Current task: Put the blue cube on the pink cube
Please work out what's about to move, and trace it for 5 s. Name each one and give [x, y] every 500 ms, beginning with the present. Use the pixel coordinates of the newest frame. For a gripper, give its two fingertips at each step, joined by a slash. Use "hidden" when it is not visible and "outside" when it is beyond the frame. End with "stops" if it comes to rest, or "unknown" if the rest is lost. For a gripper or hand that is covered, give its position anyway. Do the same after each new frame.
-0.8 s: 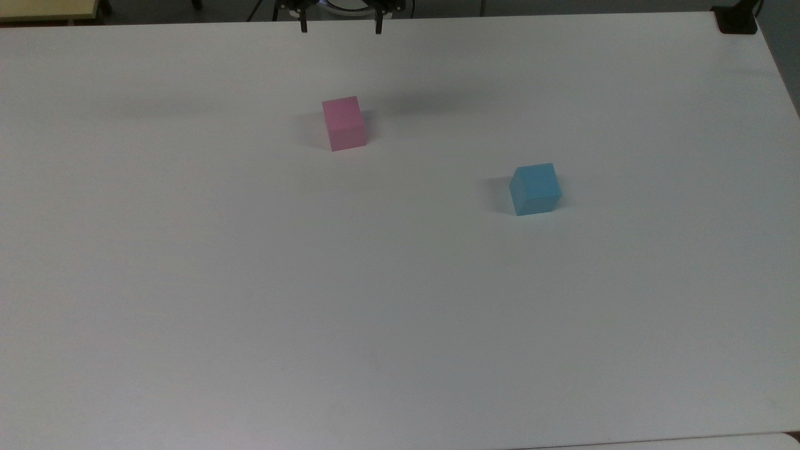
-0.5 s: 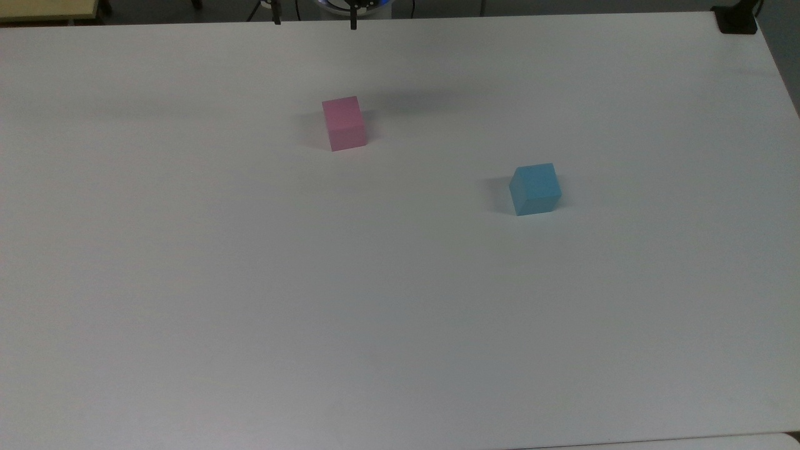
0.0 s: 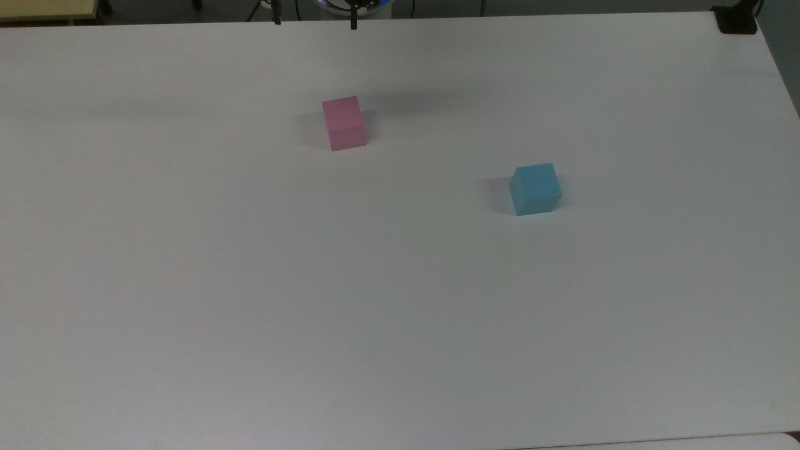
blue cube: [535, 189] [535, 189] [535, 189] [535, 189] [537, 192] [539, 194] [539, 194] [539, 194] [542, 199] [472, 140] [401, 99]
gripper: [283, 26]/[351, 30] [310, 34]/[377, 33] [417, 111]/[480, 103] [481, 157]/[535, 146] [501, 189]/[551, 181] [506, 188]/[559, 180] [517, 183]/[568, 174] [516, 187]/[564, 179] [526, 191]/[556, 187] [491, 133]/[527, 130] [367, 85]/[401, 82]

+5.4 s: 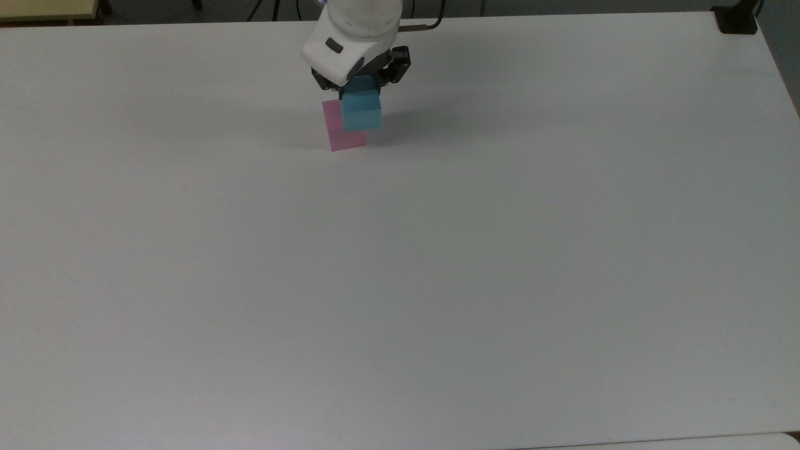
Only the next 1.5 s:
blue cube: [361, 103] [339, 105] [339, 104] [334, 101]
gripper: [344, 100]/[376, 96] [321, 102]/[352, 98] [321, 101]/[354, 97] [304, 88]/[359, 82]

